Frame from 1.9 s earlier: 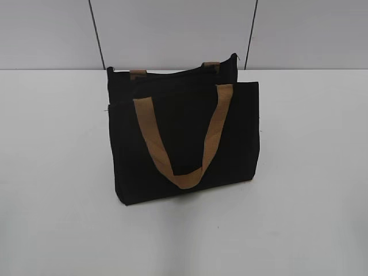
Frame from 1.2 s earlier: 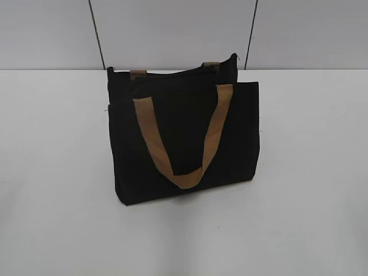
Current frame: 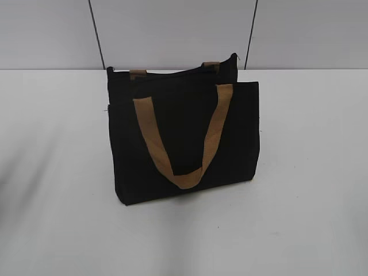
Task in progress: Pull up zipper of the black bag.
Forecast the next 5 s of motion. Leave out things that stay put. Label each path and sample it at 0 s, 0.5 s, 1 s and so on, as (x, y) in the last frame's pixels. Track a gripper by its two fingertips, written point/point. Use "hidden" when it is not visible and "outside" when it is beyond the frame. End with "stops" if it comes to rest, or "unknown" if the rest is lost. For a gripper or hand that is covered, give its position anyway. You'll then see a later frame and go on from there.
black tote bag with brown handles: (183, 132) (183, 132) (183, 132) (184, 132) (184, 132) (184, 132) (183, 132) (181, 132) (174, 133) stops
metal zipper pull with ring: hidden hidden hidden hidden hidden hidden (95, 71) (105, 70) (103, 64) stops
robot's left gripper: outside (58, 135)/(76, 143) (96, 144)/(108, 155) (117, 143)/(128, 155) (130, 140)/(135, 146) (126, 130)/(126, 131) (93, 80)/(94, 81) (77, 35)/(78, 36) (74, 26)/(75, 27) stops

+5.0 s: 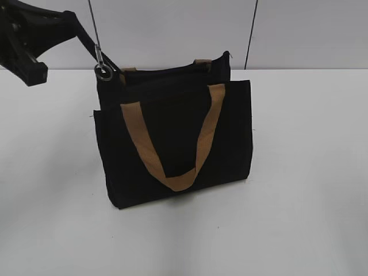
robot's right gripper: outside outside (276, 30)/(291, 17) (151, 39)/(166, 22) (110, 86)/(125, 66) (96, 76)/(113, 57) (96, 76)/(109, 61) (100, 85)/(112, 72) (104, 82)/(114, 72) (109, 74)/(109, 74) (118, 52)/(118, 52)

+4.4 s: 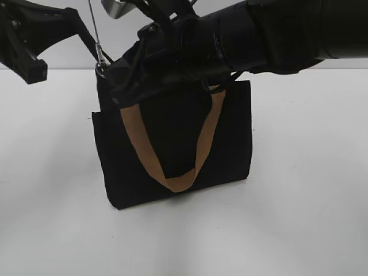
black tote bag with brown handles: (173, 133) (169, 134) (166, 135) (165, 135) (164, 136) (163, 136) (163, 136) (169, 133) (174, 130) (173, 131) (162, 141)
metal zipper pull with ring: (102, 62) (104, 60) (106, 57) (105, 57) (103, 59) (101, 62) (108, 67) (140, 66) (151, 71) (150, 72) (121, 96)
robot's left gripper: (76, 21)/(77, 23) (75, 20)/(76, 21) (74, 21)/(75, 22) (74, 21)/(75, 23) (74, 21)/(75, 23) (74, 21)/(75, 23) (74, 22)/(75, 23) (74, 22)/(75, 23) (65, 14)/(66, 15) (62, 16)/(63, 17) (70, 24)/(71, 25)
robot's right gripper: (109, 75)/(109, 75) (115, 52)/(115, 52) (119, 66)/(119, 66) (115, 69)/(115, 69) (115, 77)/(118, 76) (114, 79)/(114, 79) (121, 85)/(121, 85) (156, 82)/(156, 82) (170, 85)/(170, 85) (176, 78)/(176, 78) (192, 69)/(192, 69)

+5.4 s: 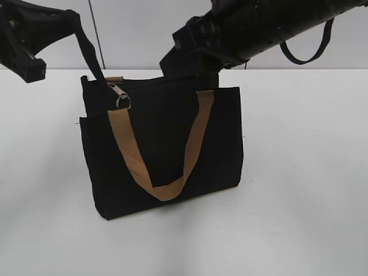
robot's right gripper: (165, 68)/(174, 66) (124, 94)/(144, 88) (112, 91)/(133, 90) (113, 100)/(137, 101) (115, 100)/(128, 101) (121, 100)/(122, 100) (129, 100)/(129, 100) (136, 91)/(136, 91) (136, 99)/(136, 99) (131, 106)/(137, 105) (124, 111)/(131, 107)

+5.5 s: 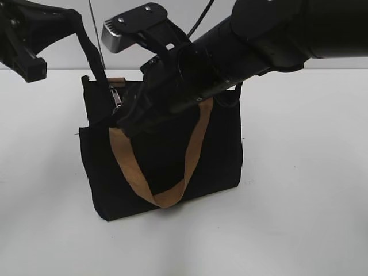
black tote bag with brown handles: (162, 143) (163, 143) (162, 143) (170, 135) (177, 129) (155, 129) (158, 129) (155, 132) (146, 139) stops
metal zipper pull with ring: (117, 102) (116, 104) (121, 96) (150, 71) (165, 67) (182, 66) (212, 63) (211, 67) (190, 86) stops
robot's left gripper: (75, 21)/(76, 22) (75, 21)/(76, 22) (74, 22)/(75, 23) (73, 22)/(74, 23) (68, 9)/(69, 10) (47, 4)/(48, 5) (46, 5)/(47, 6) (47, 4)/(48, 5) (31, 8)/(50, 16) outside outside/(3, 134)
robot's right gripper: (114, 122)/(126, 111) (118, 127)/(120, 125) (128, 111)/(128, 111) (164, 82)/(164, 82) (181, 81)/(181, 81) (191, 76)/(191, 76) (224, 66)/(224, 66) (224, 74)/(224, 74) (206, 78)/(227, 75) (234, 71)/(256, 59) (253, 84)/(274, 71)

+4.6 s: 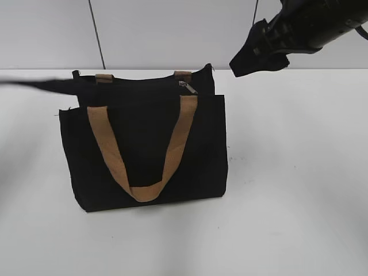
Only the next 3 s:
robot's left gripper: outside outside/(3, 138) outside outside outside outside outside
robot's right gripper: (235, 70)/(256, 58) (256, 84)/(279, 72) (354, 99)/outside outside outside outside outside

